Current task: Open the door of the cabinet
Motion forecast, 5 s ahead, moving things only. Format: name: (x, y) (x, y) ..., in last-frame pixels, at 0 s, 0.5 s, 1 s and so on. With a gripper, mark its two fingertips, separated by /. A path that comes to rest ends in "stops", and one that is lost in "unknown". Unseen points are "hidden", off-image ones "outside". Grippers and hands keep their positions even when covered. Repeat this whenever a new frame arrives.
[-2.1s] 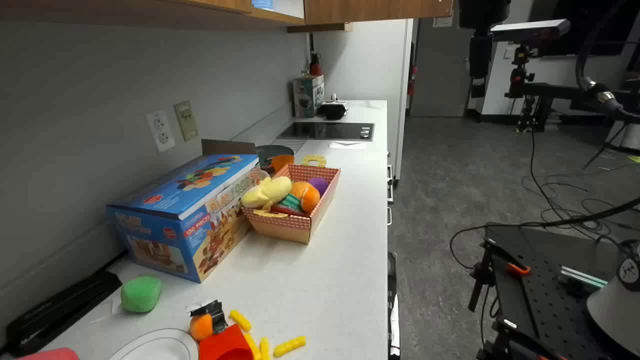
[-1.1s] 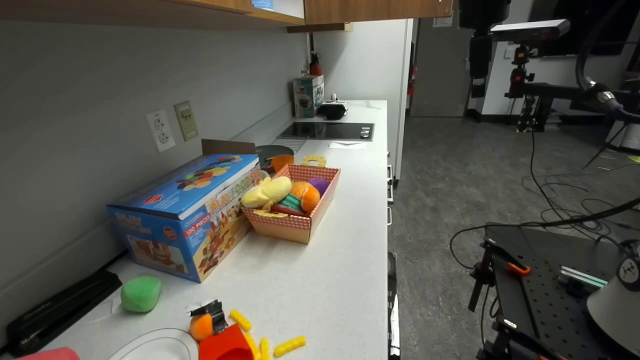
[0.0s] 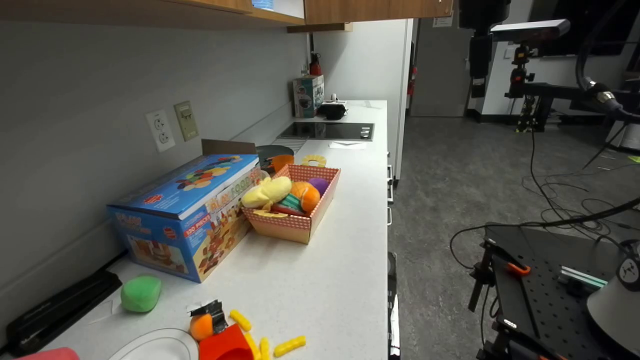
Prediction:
gripper: (480, 80)/(478, 96) (480, 80)/(478, 96) (480, 80)/(478, 96) (480, 80)/(478, 96) (480, 80)/(478, 96) (481, 68)/(478, 81) (487, 26)/(476, 33) (492, 17)/(479, 23) (492, 9)/(477, 14) outside outside

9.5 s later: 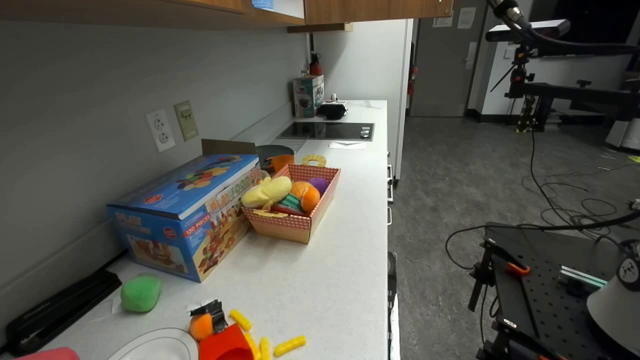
wooden cabinet door: (222, 5) (222, 5) (222, 5) (222, 5) (222, 5) (222, 5) (222, 5) (222, 5) (222, 5) (231, 5) (251, 4)

